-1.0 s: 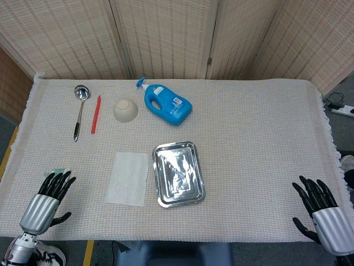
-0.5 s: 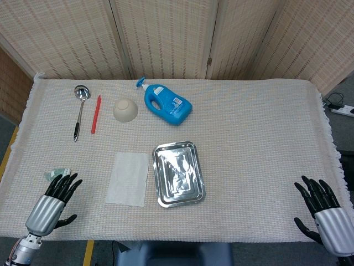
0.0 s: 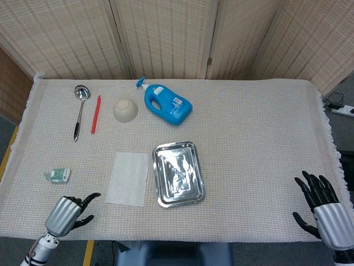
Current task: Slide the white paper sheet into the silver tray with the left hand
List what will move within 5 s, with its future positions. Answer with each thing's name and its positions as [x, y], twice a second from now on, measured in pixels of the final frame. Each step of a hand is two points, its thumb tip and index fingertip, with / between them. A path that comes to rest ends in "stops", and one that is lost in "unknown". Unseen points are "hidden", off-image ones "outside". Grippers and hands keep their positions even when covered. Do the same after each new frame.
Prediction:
white paper sheet: [129, 178] [129, 178] [129, 178] [129, 178] [129, 178] [131, 176] [135, 172] [151, 174] [166, 179] [172, 181] [175, 179]
left hand: [93, 216]/[100, 194] [106, 214]/[110, 203] [112, 207]/[114, 198] [114, 206]/[118, 196] [118, 203]/[121, 196] [120, 198]/[122, 195] [124, 195]/[125, 193] [141, 197]/[142, 195] [159, 201]/[161, 197] [166, 204]/[175, 194] [172, 204]/[184, 191]
right hand: [294, 213]/[295, 178] [303, 209]/[310, 173] [304, 207]/[314, 172] [305, 207]/[315, 171] [305, 207]/[315, 171] [304, 207]/[314, 172] [306, 209]/[317, 174] [314, 209]/[330, 173] [321, 210]/[341, 172] stops

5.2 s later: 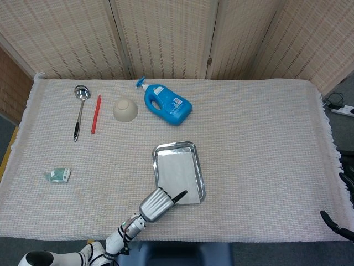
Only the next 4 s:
left hand: [175, 203]/[187, 191] [170, 202]/[182, 187] [164, 204]/[177, 188] [156, 204]/[167, 191] [153, 203]/[161, 195] [157, 205]/[164, 198] [162, 205]/[169, 199] [156, 203]/[167, 191] [126, 196]/[138, 172]

